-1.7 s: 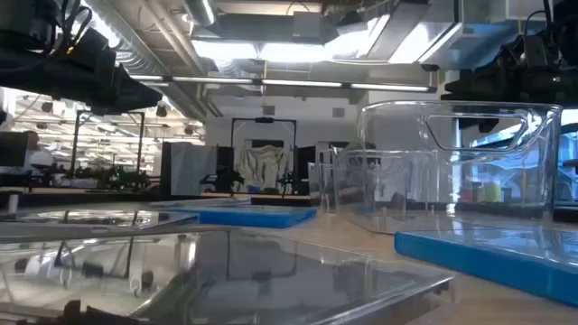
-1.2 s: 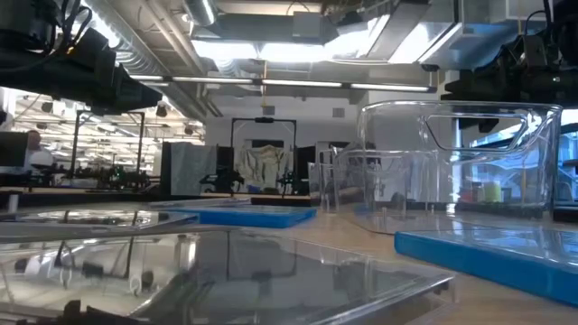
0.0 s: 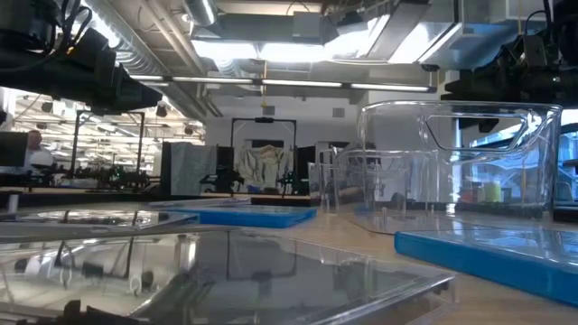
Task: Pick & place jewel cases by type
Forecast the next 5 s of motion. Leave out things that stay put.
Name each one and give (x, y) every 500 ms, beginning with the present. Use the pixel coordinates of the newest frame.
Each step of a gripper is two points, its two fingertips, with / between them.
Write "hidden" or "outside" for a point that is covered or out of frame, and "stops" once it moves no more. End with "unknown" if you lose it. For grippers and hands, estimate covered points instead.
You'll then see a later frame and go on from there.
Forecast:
robot's right gripper: (444, 89)/(440, 99) (444, 89)/(440, 99) (444, 89)/(440, 99) (444, 89)/(440, 99) (444, 89)/(440, 99) (443, 89)/(440, 99) (444, 89)/(440, 99) (444, 89)/(440, 99) (444, 89)/(440, 99) (444, 82)/(440, 96) (465, 60)/(460, 76)

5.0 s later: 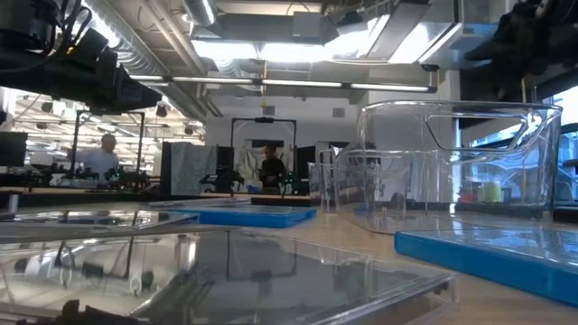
robot's left gripper: (157, 104)/(162, 100) (157, 104)/(162, 100) (157, 104)/(162, 100) (157, 104)/(162, 100) (157, 104)/(162, 100) (157, 104)/(162, 100) (157, 105)/(162, 99) (158, 100)/(163, 90) (168, 31)/(156, 15) (258, 29)/(251, 16) outside
robot's right gripper: (465, 60)/(460, 76) (529, 104)/(536, 121) (575, 103)/outside (571, 114)/outside (564, 117)/(565, 139) (566, 115)/(566, 157) (570, 132)/(571, 166) (575, 93)/(569, 121) outside outside outside

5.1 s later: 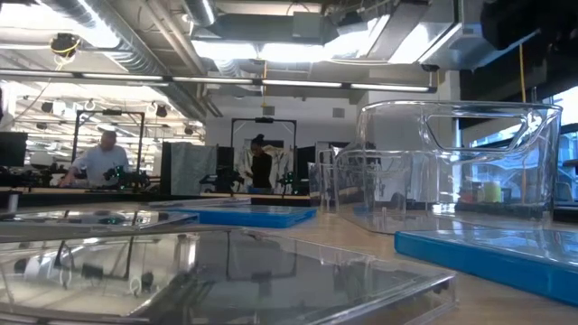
blue plastic disc case: (506, 258) (506, 258) (506, 258) (506, 258) (506, 258) (499, 260) (472, 268) (452, 274) stops
clear jewel case: (203, 276) (203, 276) (203, 276) (203, 276) (203, 276) (203, 276) (183, 278) (163, 279) stops
clear plastic bin: (448, 168) (448, 168) (448, 168) (448, 168) (447, 168) (445, 168) (444, 169) (442, 169) (435, 169) (423, 167) (421, 167)

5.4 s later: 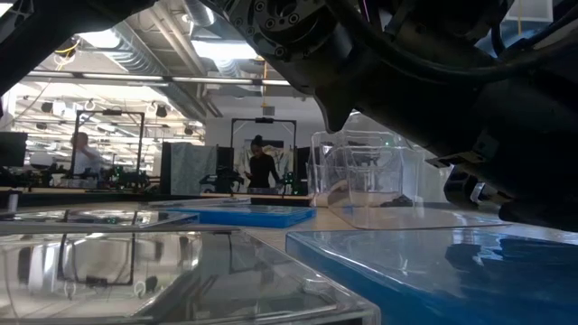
blue plastic disc case: (452, 274) (452, 274) (450, 274) (438, 274) (419, 274) (414, 273) (407, 271) (400, 270) (395, 268) (392, 265) (390, 264)
clear jewel case: (163, 279) (163, 279) (163, 279) (152, 280) (135, 281) stops
clear plastic bin: (420, 167) (421, 167) (428, 168) (432, 169) stops

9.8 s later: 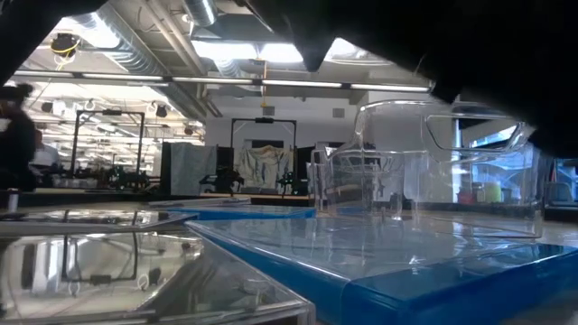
translucent blue disc case: hidden hidden hidden hidden hidden hidden hidden (345, 29) (377, 20) (352, 20) (349, 35)
robot's left gripper: outside outside outside outside outside outside outside (289, 32)/(289, 33) (326, 29)/(326, 28) (312, 44)/(312, 44) (309, 60)/(309, 60)
robot's right gripper: outside outside outside outside outside outside outside/(485, 10) (460, 8)/(466, 17) (453, 22)/(459, 28) (431, 15)/(434, 20) (398, 2)/(396, 14)

